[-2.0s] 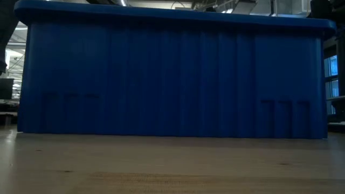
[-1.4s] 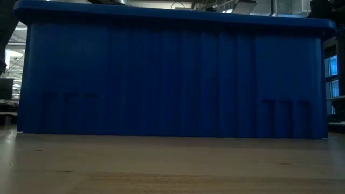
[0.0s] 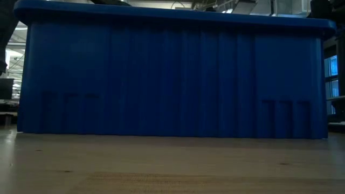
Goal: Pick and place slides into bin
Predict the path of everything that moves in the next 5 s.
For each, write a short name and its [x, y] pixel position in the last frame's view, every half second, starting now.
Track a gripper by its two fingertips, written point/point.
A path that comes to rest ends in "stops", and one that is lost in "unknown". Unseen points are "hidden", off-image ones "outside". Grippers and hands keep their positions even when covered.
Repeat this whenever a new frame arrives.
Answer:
left gripper: [137, 110]/[148, 110] [139, 108]/[150, 108] [143, 94]/[154, 94] [151, 78]/[162, 78] [148, 77]/[158, 77] [142, 79]/[153, 79] [141, 85]/[152, 85] [141, 93]/[154, 93] [143, 96]/[163, 96] [140, 99]/[164, 99] [138, 95]/[162, 95]

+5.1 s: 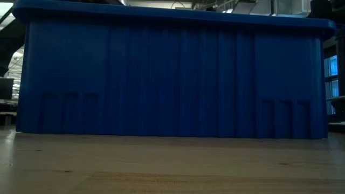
left gripper: [137, 94]/[162, 94] [147, 65]/[171, 65] [156, 35]/[181, 35] outside [72, 20]/[94, 20] [56, 25]/[80, 25] [54, 32]/[78, 32] [52, 38]/[76, 38] [53, 47]/[77, 47] [56, 58]/[80, 58] [57, 65]/[81, 65]

